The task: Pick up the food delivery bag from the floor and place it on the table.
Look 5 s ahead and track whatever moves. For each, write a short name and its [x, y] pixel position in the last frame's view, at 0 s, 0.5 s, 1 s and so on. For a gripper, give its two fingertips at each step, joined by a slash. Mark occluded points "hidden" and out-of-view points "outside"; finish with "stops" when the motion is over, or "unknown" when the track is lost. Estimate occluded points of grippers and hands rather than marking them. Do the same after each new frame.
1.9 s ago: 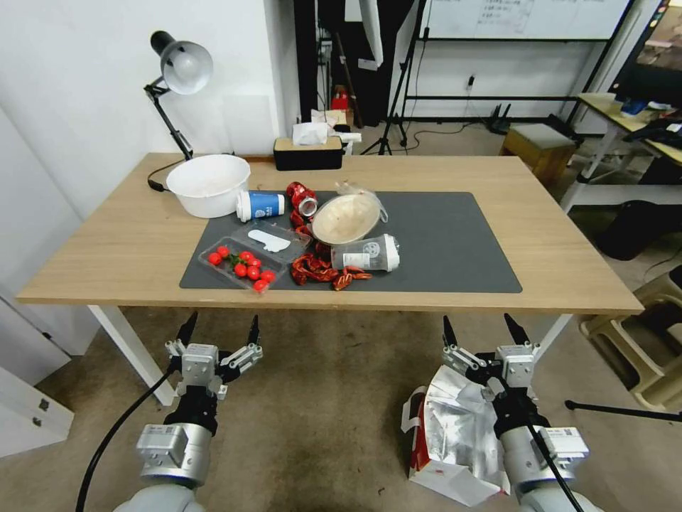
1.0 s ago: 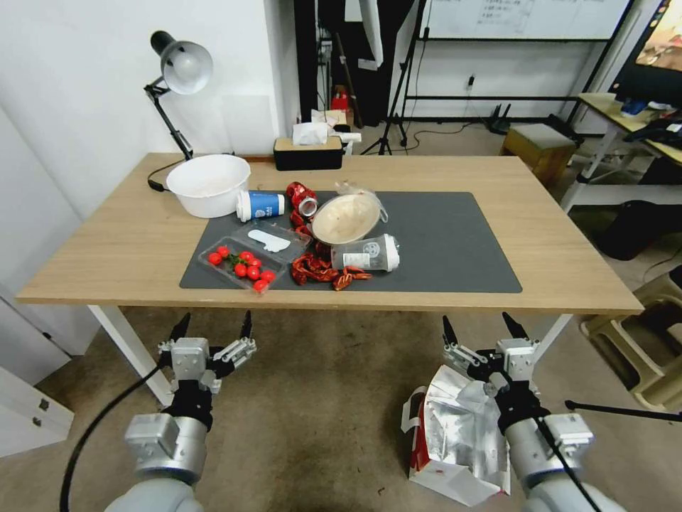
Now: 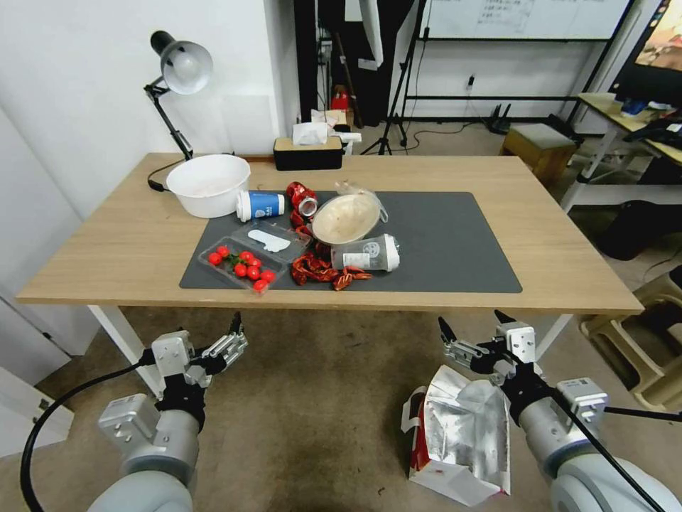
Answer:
red and white delivery bag: [458, 437] [460, 436] [461, 434] [464, 432] [466, 431] [469, 429] [470, 426] [473, 423] [476, 420] stops

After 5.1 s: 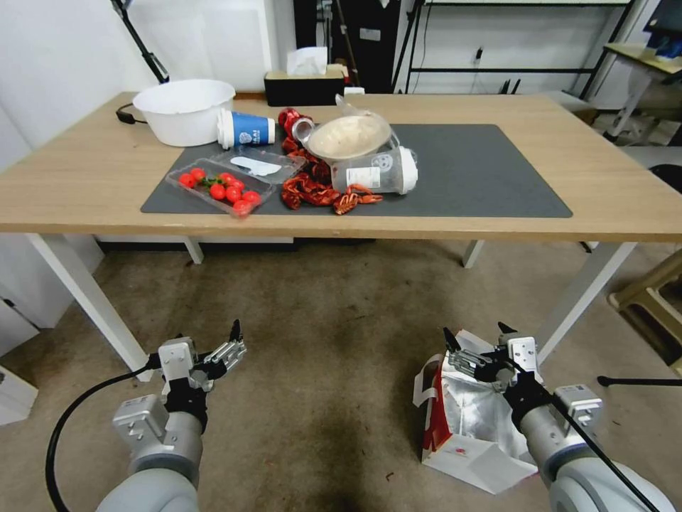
red and white delivery bag: [478, 415] [481, 412] [484, 409] [487, 405] [491, 401] [495, 398] [499, 395] [504, 391] stops
robot's right gripper: [499, 324]/[447, 329] [499, 325]/[446, 331] [499, 324]/[446, 331] [500, 323]/[447, 330] [501, 325]/[448, 331] [502, 325]/[449, 331] [502, 325]/[449, 331] [501, 325]/[449, 331] [501, 326]/[449, 332] [507, 323]/[454, 329] [572, 300]/[514, 304]

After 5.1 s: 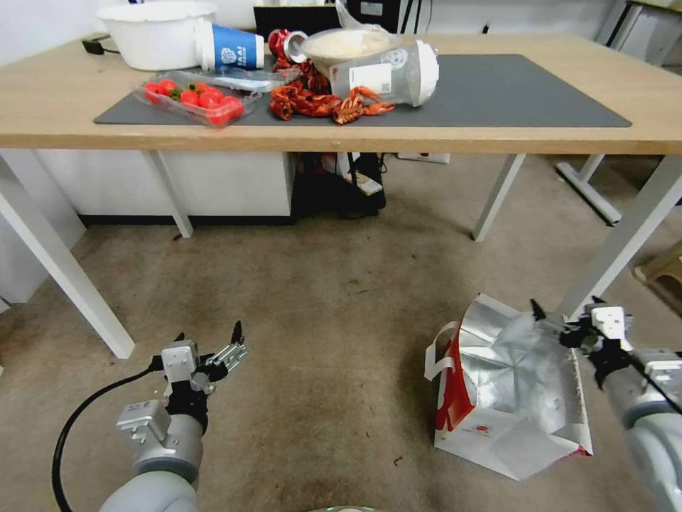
red and white delivery bag: [507, 389] [507, 389] [507, 389] [507, 389] [510, 389] [502, 392] [486, 395] [463, 407] [463, 415] [469, 424] [464, 427]
robot's right gripper: [586, 298]/[527, 302] [621, 300]/[562, 303] [603, 332]/[551, 332] [588, 339]/[542, 337] [570, 338]/[549, 337] [557, 337]/[557, 337] [555, 334]/[555, 334] [509, 305]/[508, 305] [464, 317]/[464, 317] [505, 335]/[506, 335] [508, 346]/[508, 346]

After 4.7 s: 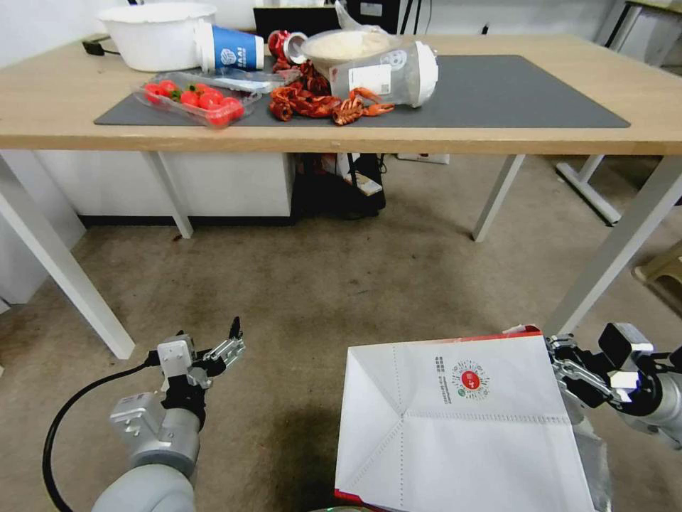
robot's right gripper: [510, 338]/[510, 338] [510, 345]/[510, 345] [509, 345]/[510, 345] [508, 347]/[509, 347] [508, 348]/[508, 348] [509, 351]/[509, 351] stops

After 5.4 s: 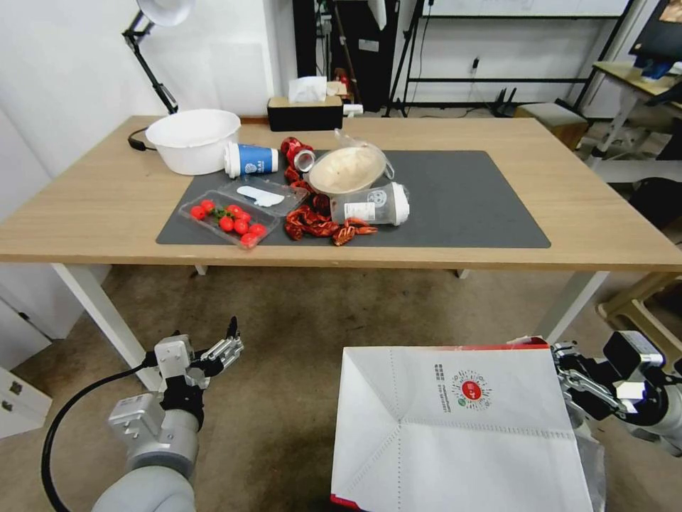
red and white delivery bag: [465, 435] [465, 435] [464, 435] [464, 435] [461, 437] [459, 438] [460, 438] [461, 436] [463, 410] [472, 356] [503, 250]
robot's right gripper: [512, 354]/[513, 355] [512, 356]/[512, 356] [511, 356]/[512, 356] [511, 356]/[511, 356] [509, 358]/[509, 358] [508, 360]/[508, 360] [508, 358]/[508, 359] [508, 358]/[508, 358] [509, 333]/[509, 333] [535, 265]/[535, 266] [559, 220]/[559, 220]

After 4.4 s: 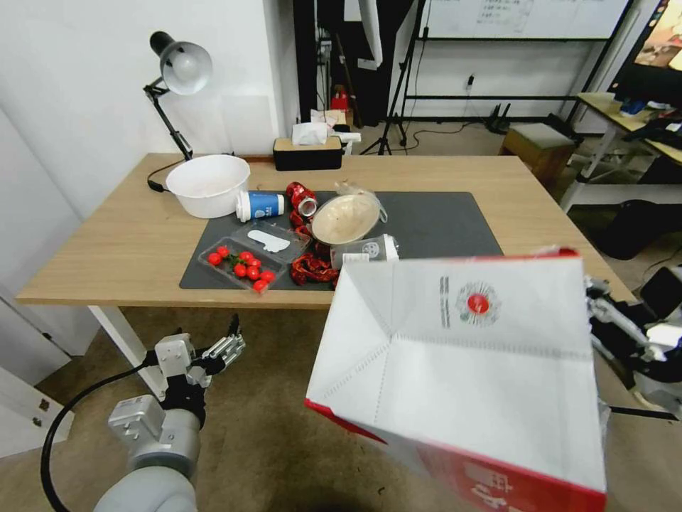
red and white delivery bag: [466, 378] [497, 272] [525, 192] [545, 169] [553, 171] [550, 178] [548, 184] [542, 187] [536, 188] stops
robot's right gripper: [530, 275]/[530, 276] [555, 230]/[555, 230] [615, 99]/[615, 99] [657, 22]/[657, 22] [680, 14]/[680, 14] [640, 75]/[640, 75] [630, 91]/[630, 91] [624, 99]/[622, 86] [636, 112]/[629, 77] [620, 121]/[605, 90] [623, 116]/[577, 113]

